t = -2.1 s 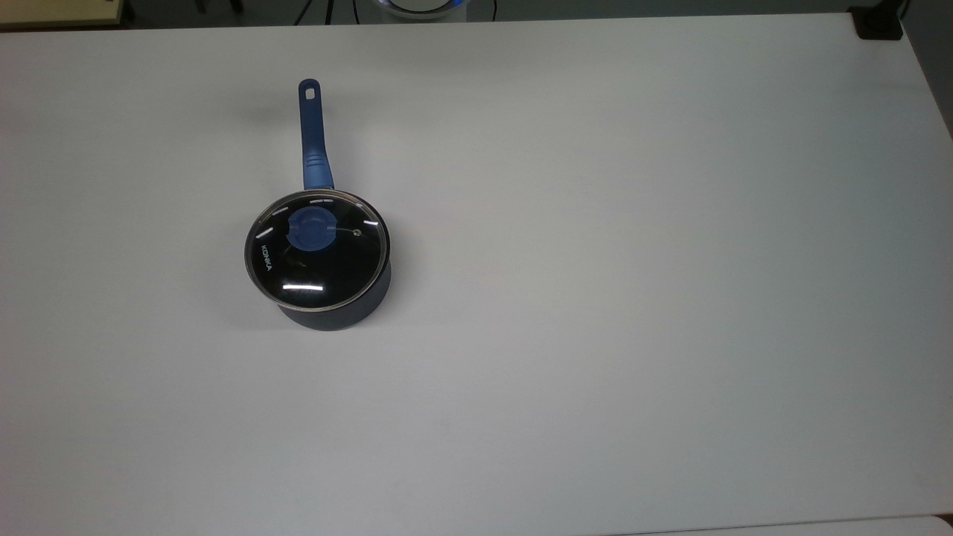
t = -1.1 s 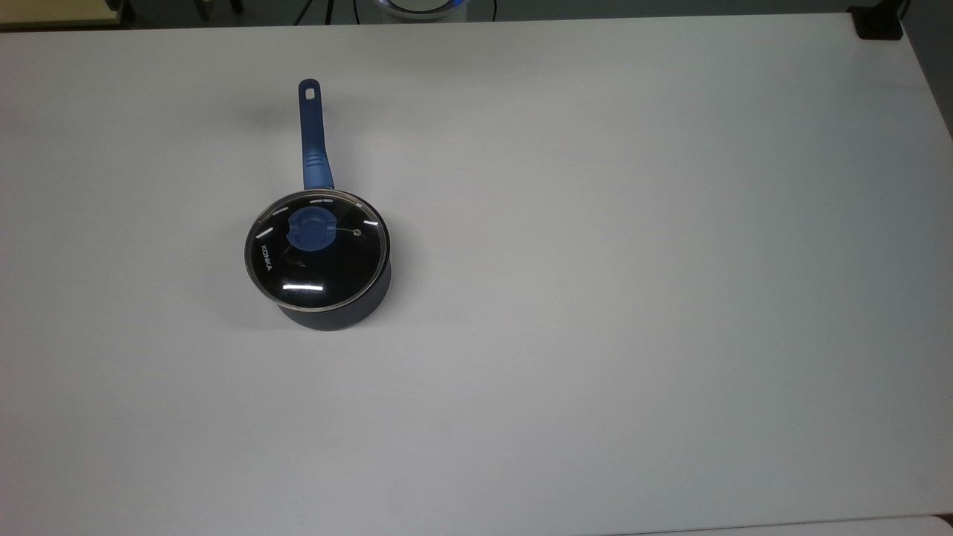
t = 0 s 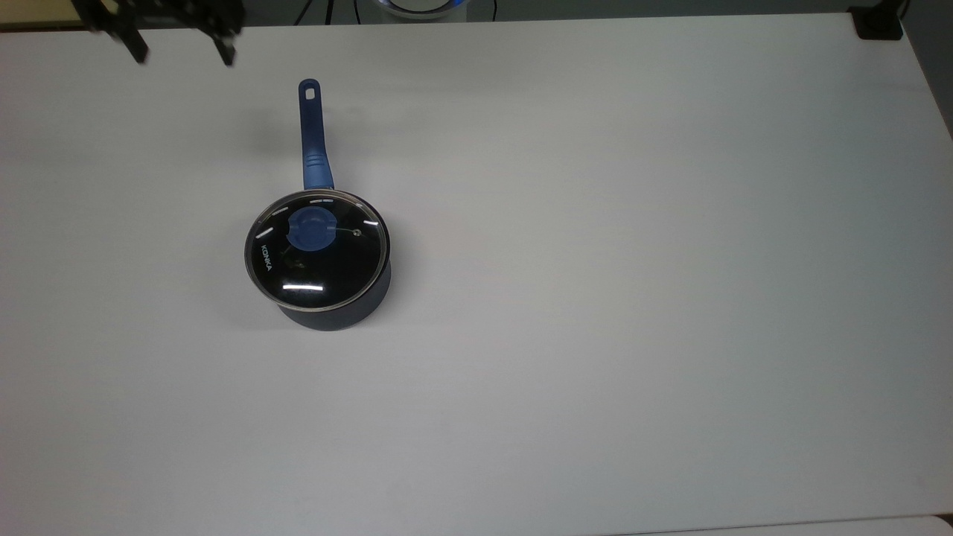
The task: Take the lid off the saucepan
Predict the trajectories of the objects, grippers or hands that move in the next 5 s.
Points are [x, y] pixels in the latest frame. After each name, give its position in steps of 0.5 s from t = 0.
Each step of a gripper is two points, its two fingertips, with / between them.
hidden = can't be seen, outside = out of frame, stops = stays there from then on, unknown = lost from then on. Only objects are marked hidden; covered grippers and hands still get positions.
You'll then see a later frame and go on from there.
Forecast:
glass lid with blue knob: [316, 250] [316, 250] [316, 250] [316, 250] [316, 250] [316, 250] [316, 250] [307, 245] [293, 237] [323, 226] [386, 190]
gripper: [146, 57]/[226, 59] [205, 124]/[284, 121] [255, 178]/[333, 180] [280, 222]/[353, 226] [280, 232]/[352, 236] [286, 241]/[345, 246] [288, 242]/[339, 247] [281, 242]/[329, 246] [263, 224]/[313, 230] [293, 214]/[342, 218] [362, 183]/[409, 182]

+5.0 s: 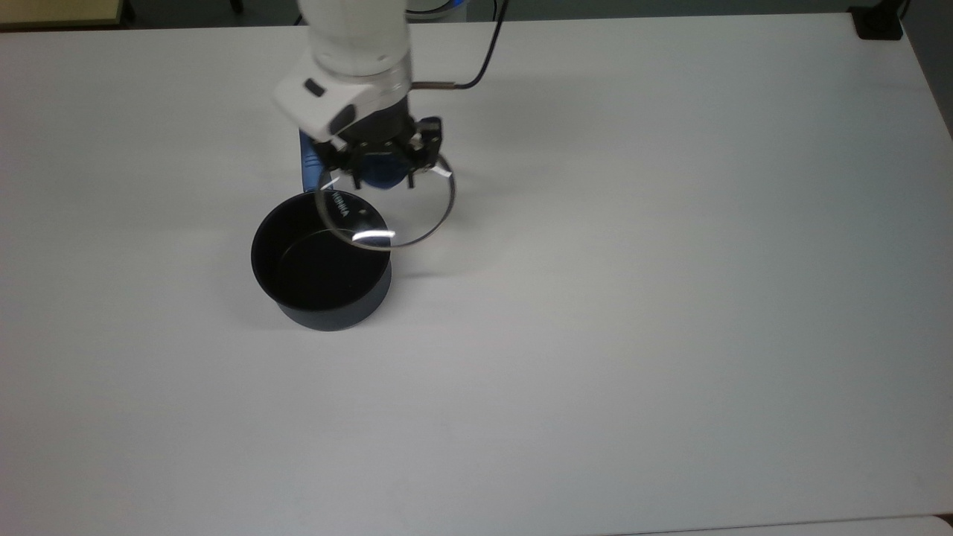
glass lid with blue knob: [386, 191] [431, 172] [458, 170] [476, 169] [488, 159] [490, 165] [492, 173] stops
gripper: [362, 183]/[409, 182] [416, 164]/[460, 159] [435, 161]/[477, 154] [462, 166]/[503, 161] [474, 153]/[514, 147] [475, 158]/[515, 153] [479, 169]/[518, 165] [478, 170]/[518, 166] [470, 168]/[528, 163] [459, 159]/[522, 156] [371, 120]/[444, 126]

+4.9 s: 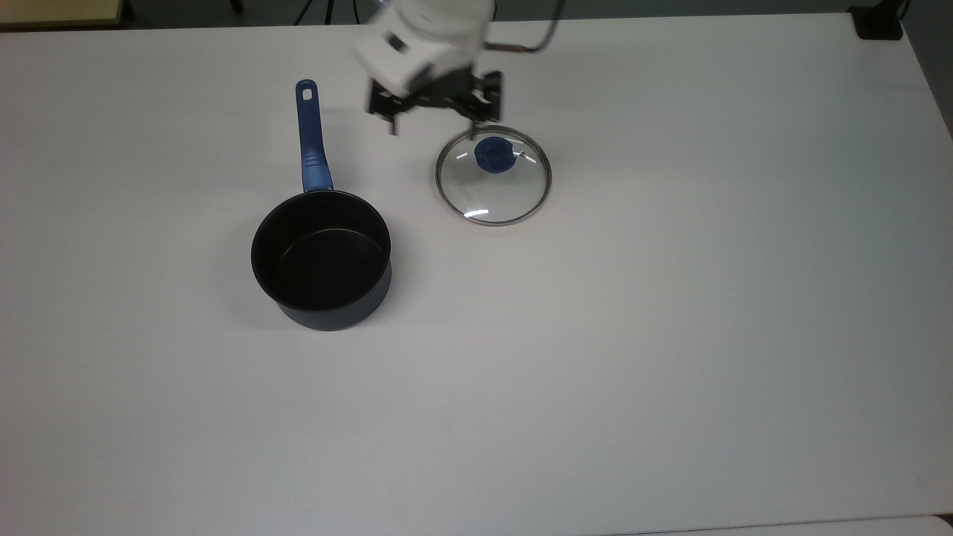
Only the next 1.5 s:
gripper: [402, 131]/[473, 135] [306, 94]/[384, 102] [277, 73]/[355, 81] [258, 65]/[336, 72]

